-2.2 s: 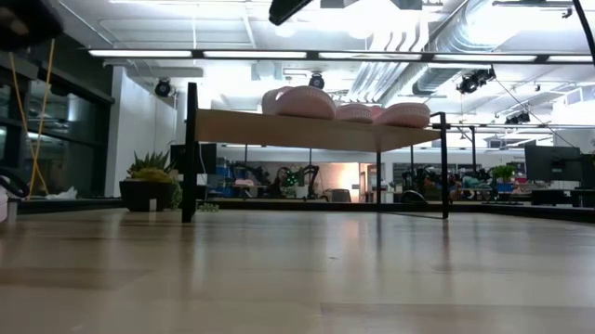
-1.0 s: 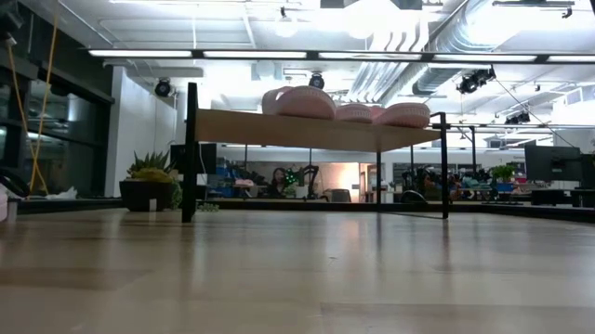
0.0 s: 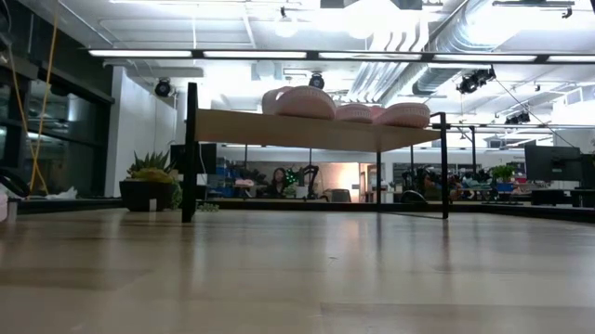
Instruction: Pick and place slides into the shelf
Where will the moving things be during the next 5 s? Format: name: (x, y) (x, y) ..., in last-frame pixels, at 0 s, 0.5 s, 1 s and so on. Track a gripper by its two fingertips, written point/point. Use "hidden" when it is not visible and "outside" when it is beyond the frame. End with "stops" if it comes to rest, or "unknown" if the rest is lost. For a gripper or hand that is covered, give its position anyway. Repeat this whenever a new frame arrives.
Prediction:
pink slide sandal: (2, 204) (1, 202) hidden (7, 135) (29, 56) (96, 19) (155, 2) (165, 2) (171, 1) stops

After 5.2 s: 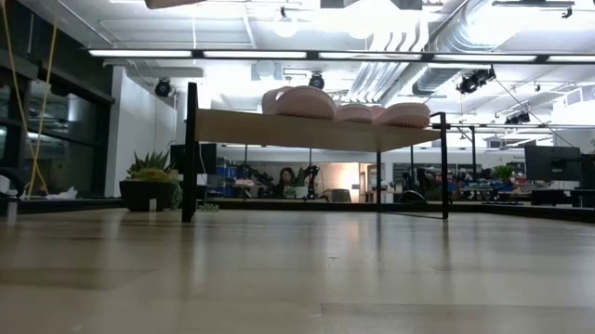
pink slide sandal: (173, 1) (164, 4) (184, 11) (183, 15) (219, 14) (251, 34) (257, 53) (249, 66) (241, 74) (235, 81) (235, 82)
robot's right gripper: outside outside outside outside outside outside (272, 21)/(272, 21) (268, 46)/(268, 46) (258, 54)/(258, 54) (248, 67)/(248, 67) (252, 77)/(252, 77)

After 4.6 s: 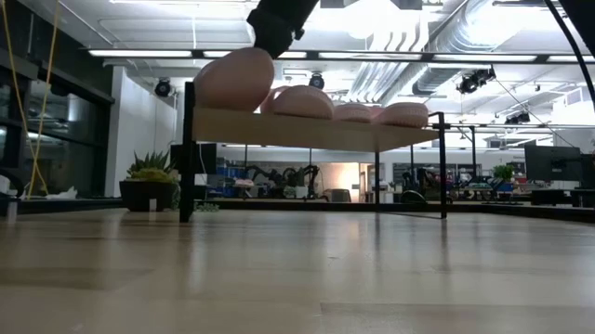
pink slide sandal: (234, 83) (235, 82) (239, 90) (239, 94) (237, 96) stops
robot's right gripper: (250, 69)/(250, 69) (253, 78)/(253, 78) (262, 90)/(262, 90) (258, 92)/(258, 92) (257, 93)/(258, 91) (258, 85)/(258, 82) (270, 44)/(269, 44) (293, 34)/(290, 36) outside outside outside

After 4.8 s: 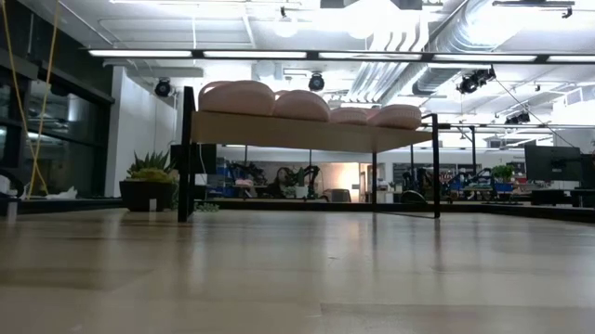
robot's left gripper: outside outside outside outside outside outside outside outside outside (137, 6)/outside (138, 12)/outside
robot's right gripper: outside outside outside outside outside outside outside/(485, 3) outside outside outside outside

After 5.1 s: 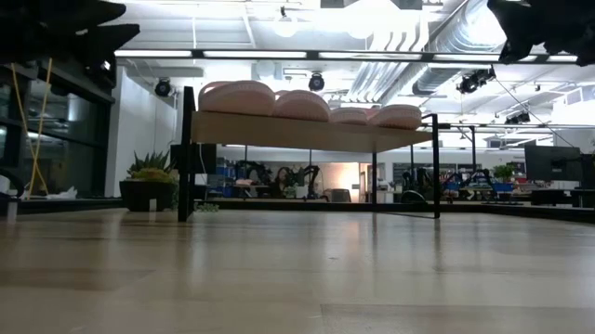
robot's left gripper: (140, 14)/outside (142, 28)/(131, 13) (144, 48)/(133, 37) stops
robot's right gripper: outside/(489, 0) outside/(485, 13) (495, 39)/(475, 50) (490, 63)/(472, 70) stops

